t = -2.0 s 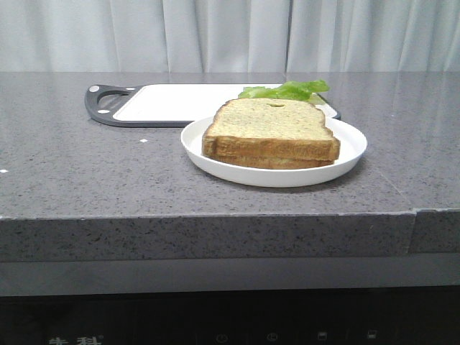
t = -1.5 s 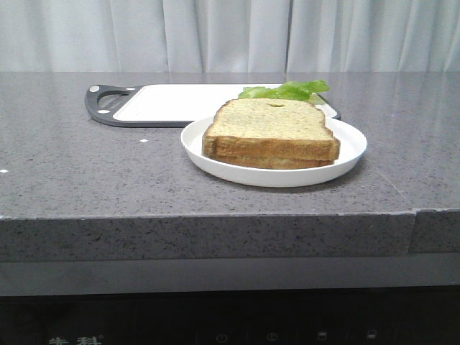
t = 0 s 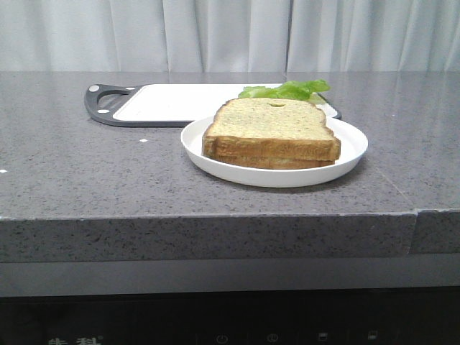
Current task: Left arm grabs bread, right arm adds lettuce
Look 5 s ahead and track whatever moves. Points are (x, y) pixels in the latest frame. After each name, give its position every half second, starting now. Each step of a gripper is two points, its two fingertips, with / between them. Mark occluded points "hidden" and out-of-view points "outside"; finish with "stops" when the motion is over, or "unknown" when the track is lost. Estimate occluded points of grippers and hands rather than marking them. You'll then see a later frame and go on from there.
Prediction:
slice of bread: (271, 129) (271, 129) (271, 129) (271, 129) (271, 126) (272, 124) (184, 54) (94, 18) (26, 8) (19, 9) (19, 9)
left gripper: outside outside outside (192, 102)/(263, 87) (210, 106)/(253, 96) (227, 110)/(244, 105) outside outside outside outside outside
right gripper: outside outside outside outside outside outside outside (378, 45)/(431, 27) (314, 73)/(349, 57) (295, 93)/(312, 84) (299, 92)/(306, 94)

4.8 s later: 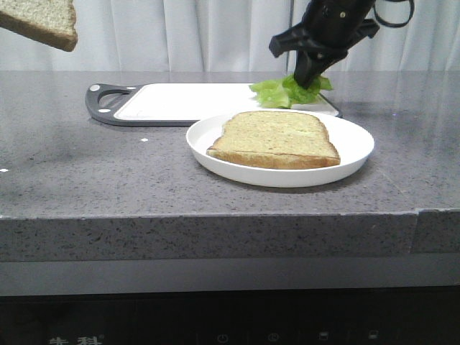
slice of bread: (19, 9) (19, 9) (19, 10) (18, 11) (29, 18) (45, 27) hidden hidden (280, 102) stops
green lettuce leaf: (290, 92) (283, 104) (276, 116) (267, 122) (261, 123) (261, 123) (261, 124) (260, 127) (259, 130) stops
right gripper: (300, 87)/(307, 88) (297, 98)/(304, 100) (293, 108)/(301, 113) (290, 99)/(314, 94) (287, 86)/(326, 71) outside outside outside outside outside outside

